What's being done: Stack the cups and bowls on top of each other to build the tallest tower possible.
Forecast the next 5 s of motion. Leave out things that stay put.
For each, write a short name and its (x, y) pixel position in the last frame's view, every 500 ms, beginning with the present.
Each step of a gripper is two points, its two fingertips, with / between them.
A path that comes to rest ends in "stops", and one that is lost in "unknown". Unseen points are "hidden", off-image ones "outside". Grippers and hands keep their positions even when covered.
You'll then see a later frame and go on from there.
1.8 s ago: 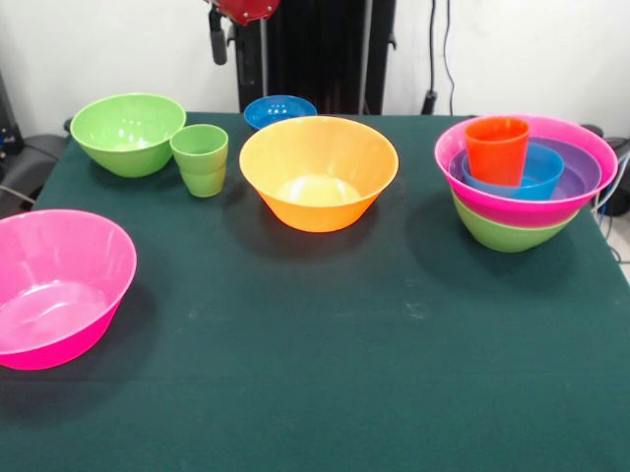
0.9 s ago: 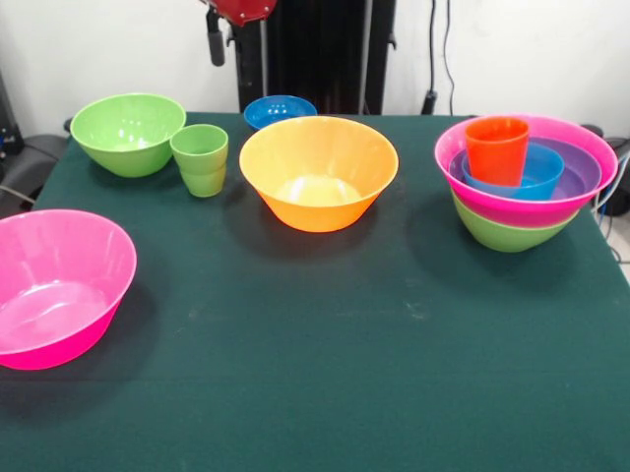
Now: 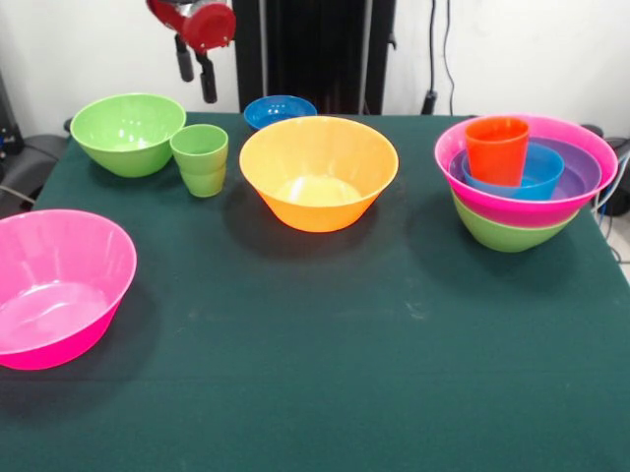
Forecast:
gripper: (209, 100)/(192, 84) (224, 96)/(207, 80) (250, 91)/(232, 76) (269, 95)/(249, 81) (293, 121)/(272, 108) (325, 149)/(304, 137) (330, 167)/(309, 155) (311, 190)/(309, 189) (304, 203)/(304, 203) (312, 229)/(312, 229) (319, 236)/(319, 236)

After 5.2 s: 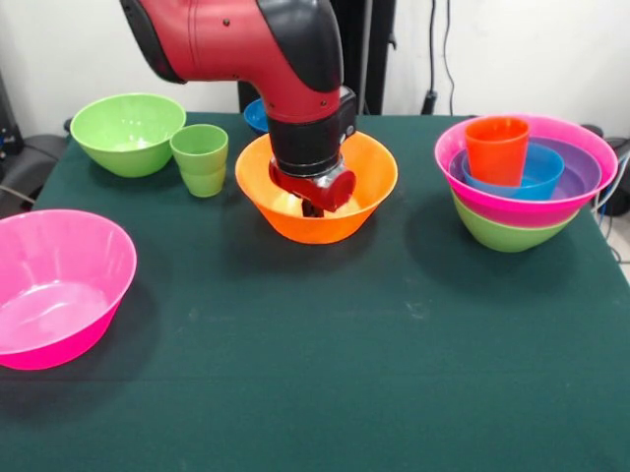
large orange bowl: (316, 185) (299, 210) (282, 237) (265, 266) (265, 289) (275, 300) stops
gripper: (317, 240)/(317, 240) (290, 266)/(290, 266) (255, 297)/(255, 297) (259, 329)/(259, 329) (291, 354)/(291, 354) (306, 364)/(298, 362) (311, 365)/(295, 361) (309, 346)/(281, 338) (295, 281)/(259, 273) (286, 214)/(249, 206) (289, 165)/(253, 158)

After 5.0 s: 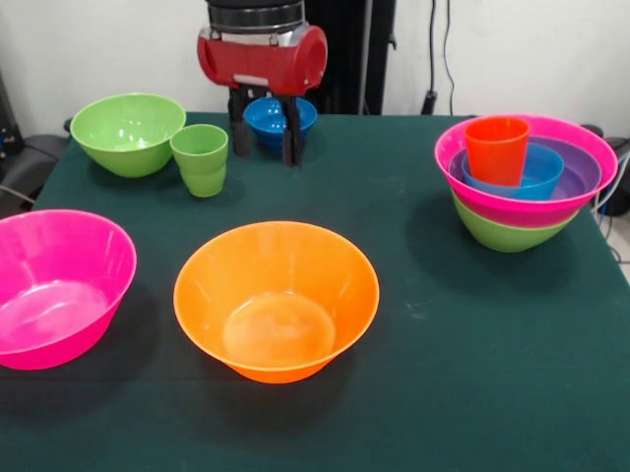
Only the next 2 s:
gripper: (289, 160)/(253, 153) (291, 125)/(256, 117) (279, 109)/(246, 99) (263, 103)/(232, 93) (255, 104)/(228, 91)

